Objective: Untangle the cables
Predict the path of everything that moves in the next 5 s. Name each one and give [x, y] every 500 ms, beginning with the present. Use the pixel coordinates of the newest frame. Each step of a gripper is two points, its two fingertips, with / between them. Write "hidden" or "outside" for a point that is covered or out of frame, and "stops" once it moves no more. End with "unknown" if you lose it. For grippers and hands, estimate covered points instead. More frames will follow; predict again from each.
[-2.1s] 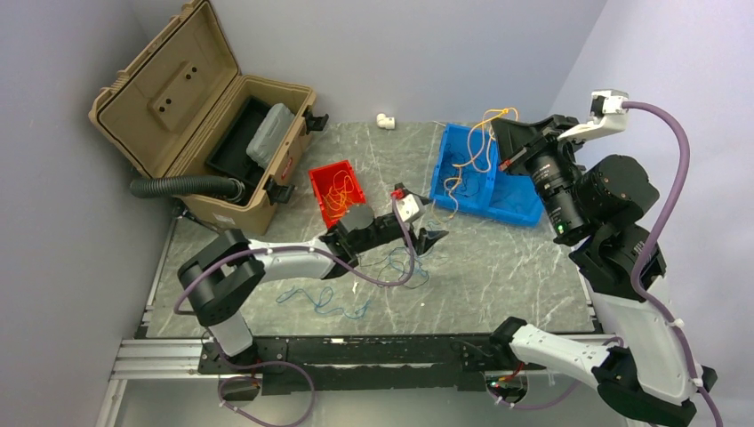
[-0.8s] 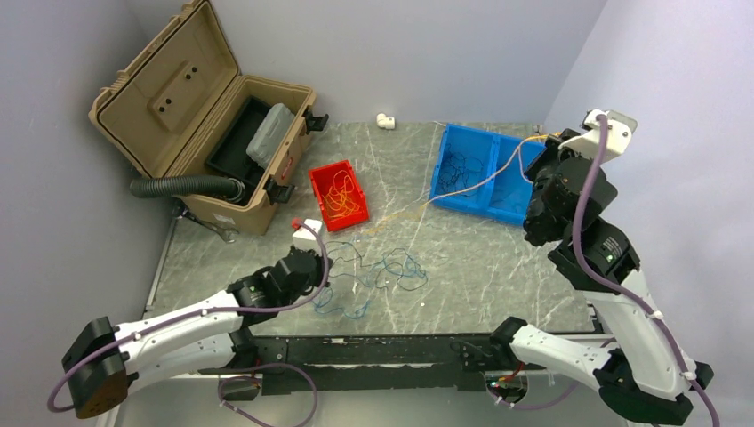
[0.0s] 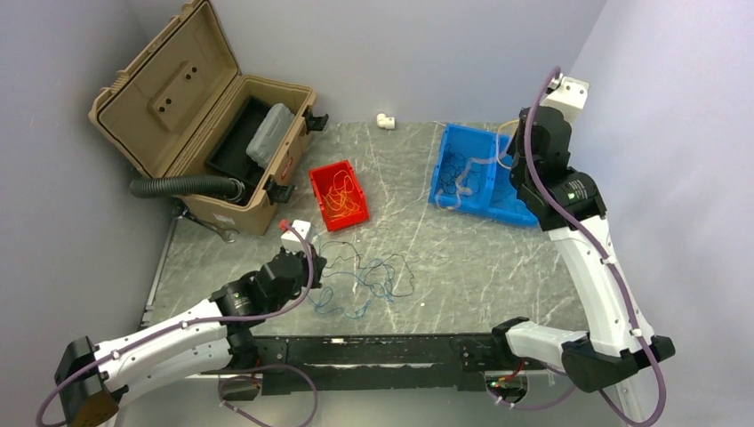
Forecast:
orange cable: [476, 172] [435, 158] [394, 144] [359, 131] [352, 123] [345, 115] [339, 111] [354, 129] [389, 128] [393, 108] [369, 100]
robot's left gripper: [325, 259]/[325, 259] [319, 261]/[319, 261] [304, 262]/[304, 262] [295, 265]/[295, 265] [294, 266]/[294, 266] [295, 266]/[295, 266] [298, 265]/[298, 265] stops
robot's right gripper: [532, 132]/[532, 132] [461, 106]/[462, 106] [397, 95]/[398, 95] [359, 110]/[360, 110] [350, 112]/[351, 111] [342, 74]/[343, 74] [339, 81]/[340, 81] [349, 108]/[350, 108] [402, 110]/[402, 110] [412, 72]/[413, 72] [384, 52]/[385, 52]

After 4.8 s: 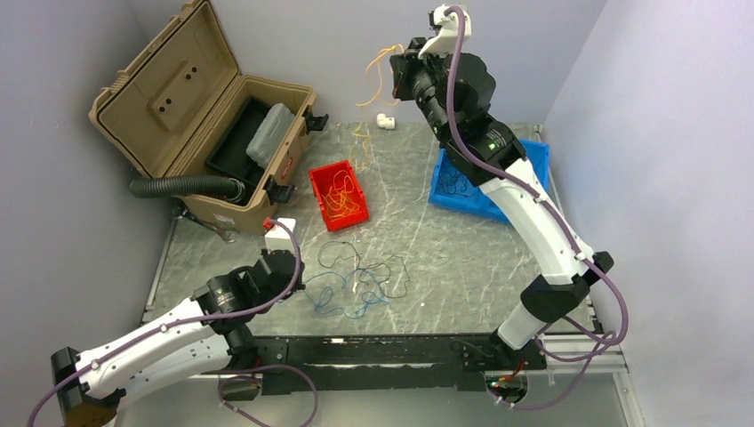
orange cable: [375, 94] [356, 111] [337, 127] [336, 160] [336, 184] [336, 195] stops
robot's right gripper: [393, 57]/[394, 57] [366, 56]/[367, 55] [349, 91]/[349, 91] [342, 128]/[343, 127] [339, 151]/[340, 150] [343, 190]/[344, 190] [344, 202]/[345, 202] [344, 173]/[354, 171] [355, 180]/[389, 171] [381, 209]/[415, 199] [377, 241]/[404, 232]

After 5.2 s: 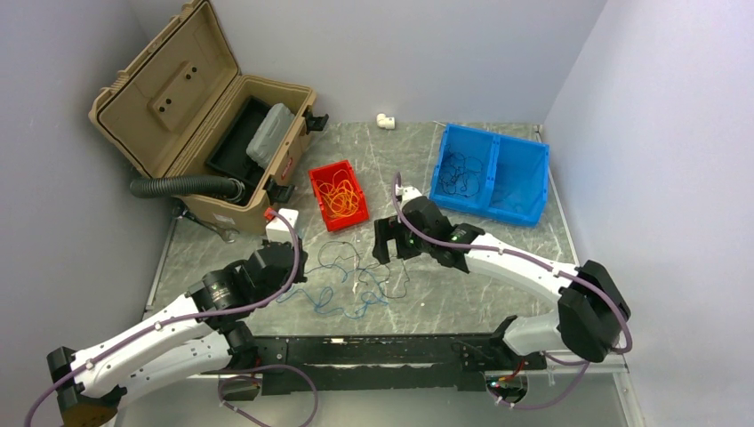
black cable: [366, 270] [366, 270] [372, 273] [389, 269] [457, 240] [471, 238] [485, 220] [486, 149] [469, 164] [460, 176] [459, 178]
blue cable: [350, 282] [350, 283] [349, 284] [359, 269] [346, 250] [228, 243] [262, 256] [299, 271] [304, 272] [304, 272] [310, 272]
robot's left gripper: [306, 253]/[306, 253] [310, 254]/[310, 254] [309, 254]/[309, 254] [284, 248]/[284, 248] [219, 229]/[219, 229] [173, 242]/[173, 242] [226, 222]/[226, 222] [271, 214]/[271, 214] [282, 214]/[282, 214] [285, 214]/[285, 214] [295, 218]/[295, 218]
robot's right gripper: [374, 252]/[404, 244] [370, 264]/[400, 258] [385, 269]/[386, 269] [423, 238]/[424, 238] [506, 212]/[507, 212] [525, 217]/[526, 217] [519, 190]/[520, 191] [523, 121]/[524, 121] [518, 114]/[519, 114] [493, 131]/[494, 131] [457, 148]/[488, 153]

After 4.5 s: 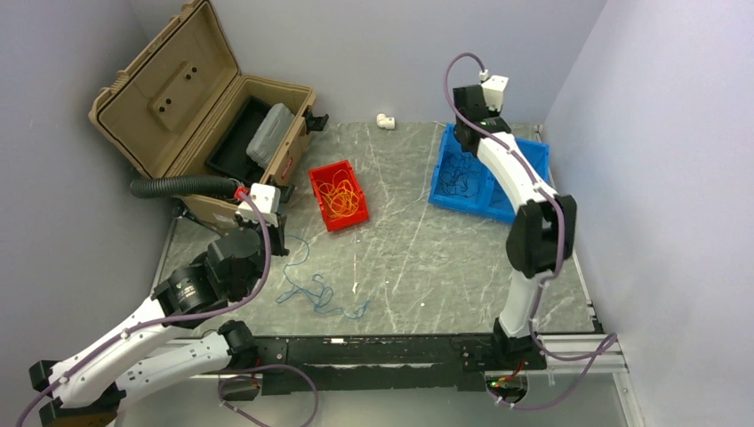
blue cable: [304, 272] [310, 272] [316, 272] [351, 264] [373, 239] [372, 287] [374, 285] [367, 278] stops
robot's left gripper: [285, 214]/[285, 214] [296, 218]/[296, 218] [326, 223]/[326, 223] [365, 210]/[365, 210] [383, 198]/[383, 198] [364, 235]/[383, 248] [322, 224]/[354, 241] [284, 222]/[319, 239] [275, 230]/[310, 246] stops
robot's right gripper: [489, 134]/[490, 135] [455, 147]/[487, 152] [385, 224]/[414, 215] [404, 231]/[434, 223] [421, 223]/[454, 219] [419, 232]/[452, 228] [405, 242]/[434, 234] [392, 247]/[421, 237] [364, 265]/[391, 248] [373, 285]/[403, 274] [356, 294]/[385, 287]

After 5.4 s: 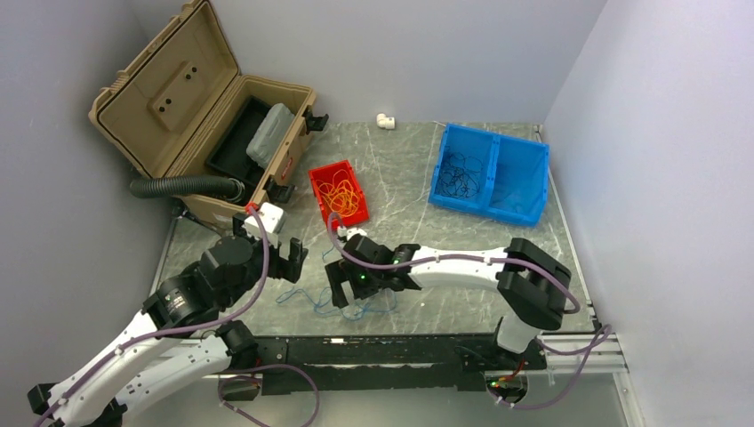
blue cable: [366, 277] [366, 277] [373, 277] [380, 276] [393, 274] [405, 262] [414, 259] [429, 252] [445, 245] stops
blue cable: [323, 303] [323, 303] [344, 280] [366, 257] [397, 237] [432, 220] [474, 210] [508, 180] [542, 148] [538, 156] [523, 175]
robot's right gripper: [334, 302]/[364, 289] [337, 315]/[367, 296] [373, 298]/[374, 298] [400, 256]/[401, 256] [438, 231]/[438, 231] [457, 222]/[457, 222] [493, 187]/[493, 187] [538, 148]/[539, 148] [582, 114]/[583, 115] [587, 114]/[587, 115] [550, 150]/[551, 150]

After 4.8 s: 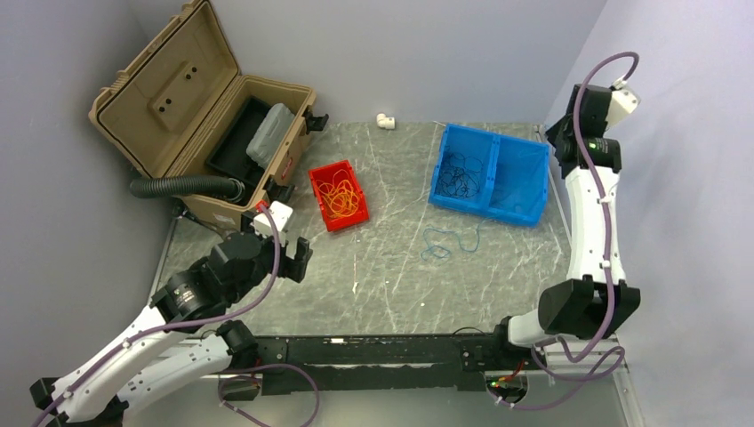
blue cable: [449, 243] [449, 243] [449, 243] [449, 243] [449, 243] [447, 243] [449, 239] [487, 209] [516, 189] stops
blue cable: [525, 172] [519, 181] [513, 189] stops
robot's right gripper: [562, 136]/[562, 136] [538, 168]/[539, 169] [528, 157]/[548, 177] [502, 188]/[526, 210] [458, 233]/[482, 251] [453, 240]/[480, 251] [463, 240]/[464, 240] [490, 203]/[491, 203] [527, 169]/[527, 170] [556, 145]/[556, 146] [531, 171]/[538, 183]

